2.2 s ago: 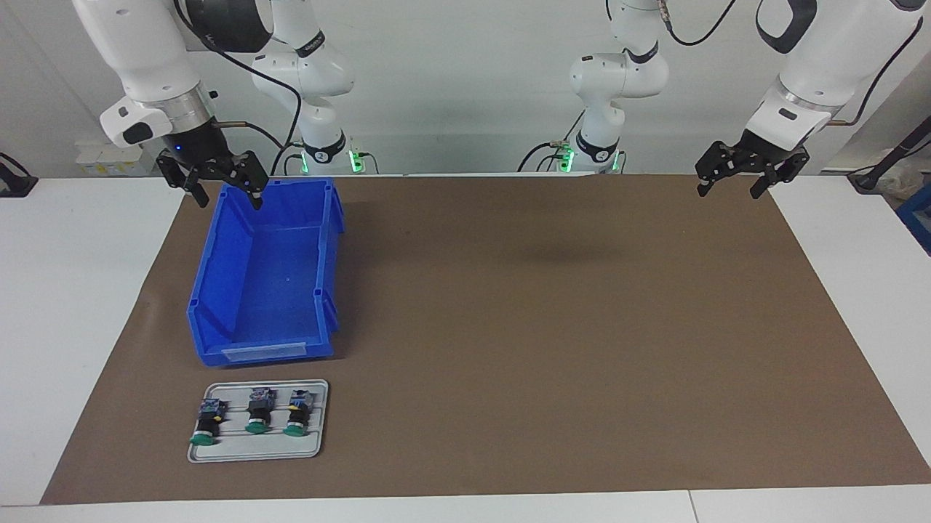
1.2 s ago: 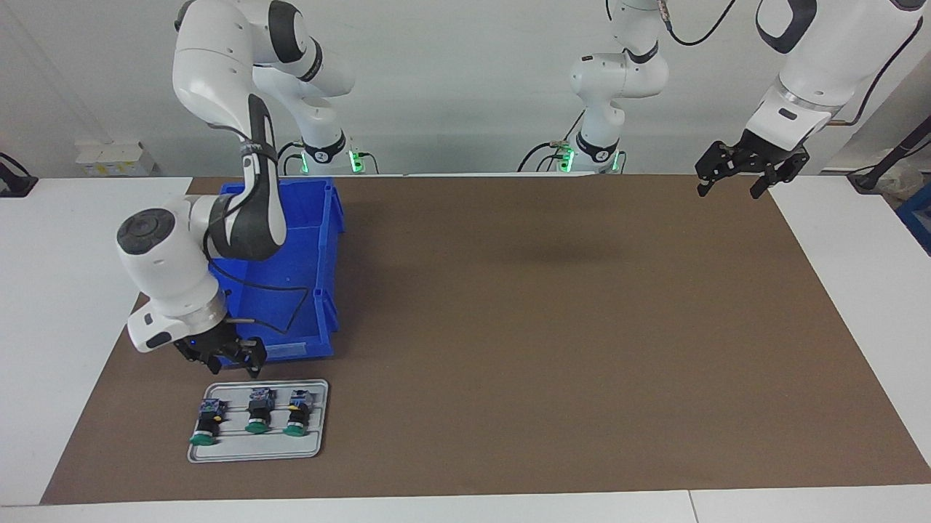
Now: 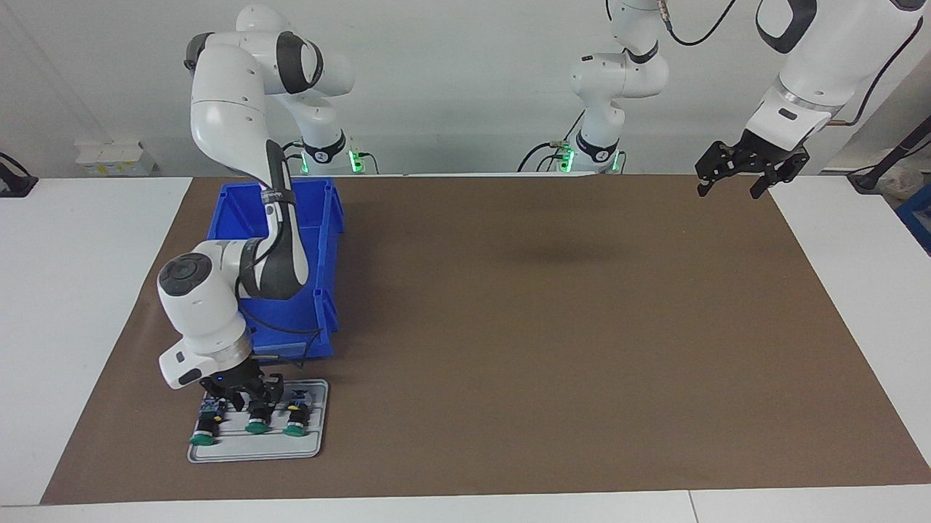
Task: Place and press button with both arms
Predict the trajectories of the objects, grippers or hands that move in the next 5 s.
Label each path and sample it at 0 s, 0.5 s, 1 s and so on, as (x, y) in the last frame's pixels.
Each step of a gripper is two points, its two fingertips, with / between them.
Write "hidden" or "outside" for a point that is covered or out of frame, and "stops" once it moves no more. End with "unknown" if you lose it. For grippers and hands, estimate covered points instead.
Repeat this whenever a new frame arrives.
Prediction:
green push button: (259, 411) (261, 409) (261, 400) (258, 368) (364, 336) (431, 325) (475, 321) (499, 320) (490, 302) stops
robot's left gripper: (705, 191)/(754, 192) (705, 191)/(754, 192) (705, 191)/(754, 192) (705, 191)/(754, 192) (705, 191)/(754, 192) (705, 191)/(754, 192) (705, 191)/(754, 192) (705, 191)/(754, 192) (705, 191)/(754, 192) (700, 194)/(751, 197) (659, 206)/(707, 223)
robot's right gripper: (239, 407)/(270, 409) (247, 408)/(265, 409) (250, 400)/(269, 401) (236, 359)/(258, 361) (365, 321)/(381, 332) (445, 298)/(454, 312) (500, 304)/(505, 318) (498, 309)/(500, 323) (494, 297)/(498, 327) (424, 304)/(429, 338) (310, 279)/(329, 311)

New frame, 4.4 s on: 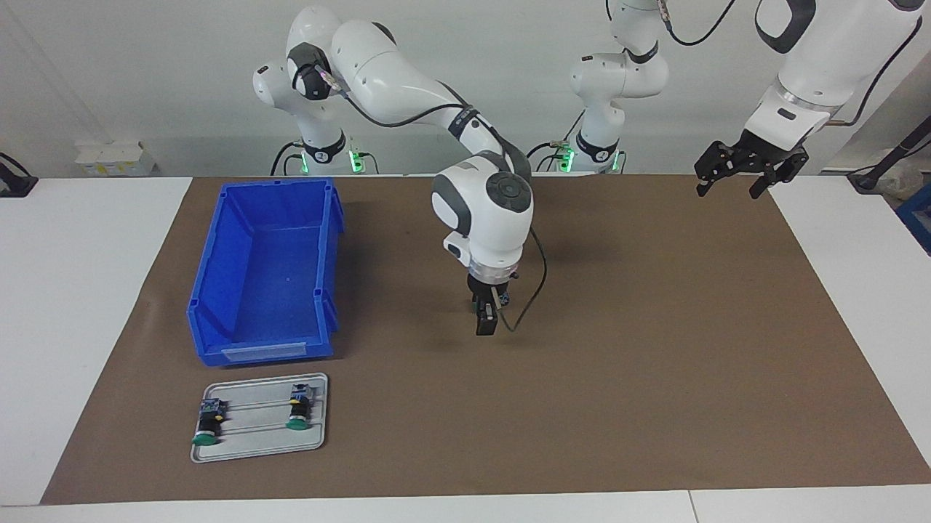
green push button: (490, 299) (490, 299) (490, 299) (490, 299) (490, 299) (490, 299) (490, 299) (490, 301) (491, 301) (495, 301) (529, 298)
robot's left gripper: (701, 192)/(751, 193) (672, 203)/(722, 217) (622, 205)/(660, 232) (569, 222)/(595, 254) (529, 252)/(549, 283) (500, 266)/(516, 296) (480, 279)/(494, 307) (476, 285)/(490, 312) (477, 295)/(488, 314) (481, 302)/(487, 313) (519, 296)/(528, 307)
robot's right gripper: (446, 308)/(450, 341) (336, 280)/(351, 313) (243, 259)/(271, 282) (210, 217)/(246, 228) (226, 196)/(264, 200) (218, 197)/(264, 201) stops

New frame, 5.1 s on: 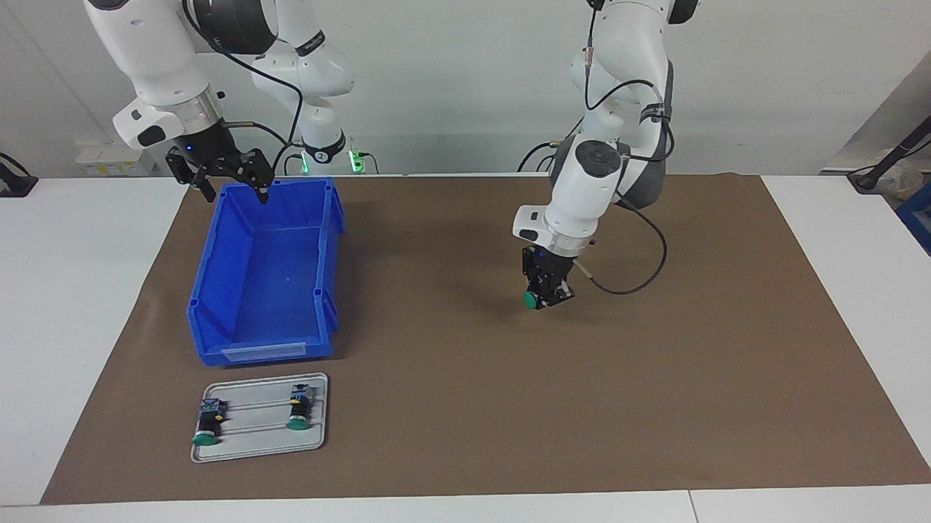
green push button: (541, 296) (598, 304) (590, 299) (559, 292) (540, 293) stops
robot's left gripper: (536, 296)/(544, 308) (582, 305)/(591, 317) (577, 300)/(586, 312) (547, 294)/(557, 306) (525, 293)/(534, 303) (526, 289)/(535, 300) (524, 283)/(533, 293) (522, 281)/(531, 291) (521, 279)/(531, 290) (519, 270)/(539, 294) (527, 269)/(547, 293)

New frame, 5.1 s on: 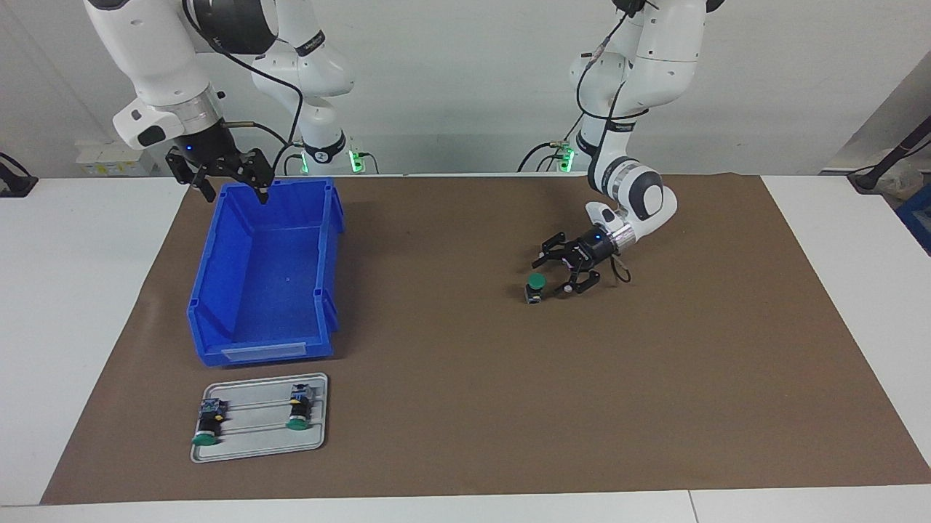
robot's left gripper: (533, 269)/(553, 294) (560, 271)/(581, 297) (590, 279)/(611, 305) (610, 280)/(631, 308) (616, 273)/(637, 302) (619, 251)/(643, 279) (598, 248)/(627, 268) (565, 253)/(584, 259) (548, 262)/(549, 263) (543, 280)/(543, 280) (539, 282)/(539, 282)

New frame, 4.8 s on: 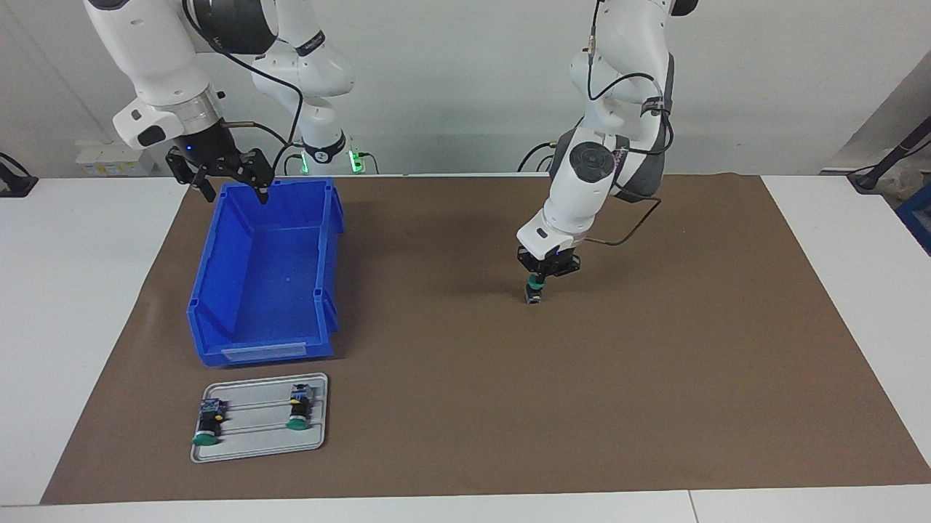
robot's left gripper: (538, 281)/(539, 281) (539, 282)/(540, 282) (543, 276)/(543, 276) (571, 260)/(595, 263) (637, 228)/(684, 234) (702, 201)/(755, 205) (714, 191)/(766, 194) stops
robot's right gripper: (214, 198)/(263, 200) (214, 198)/(263, 200) (214, 198)/(263, 200) (214, 198)/(263, 200) (205, 183)/(255, 185) (220, 183)/(268, 184) (349, 196)/(398, 194) (476, 233)/(517, 235) (523, 286)/(557, 293) (525, 295)/(559, 301) (517, 294)/(547, 300)

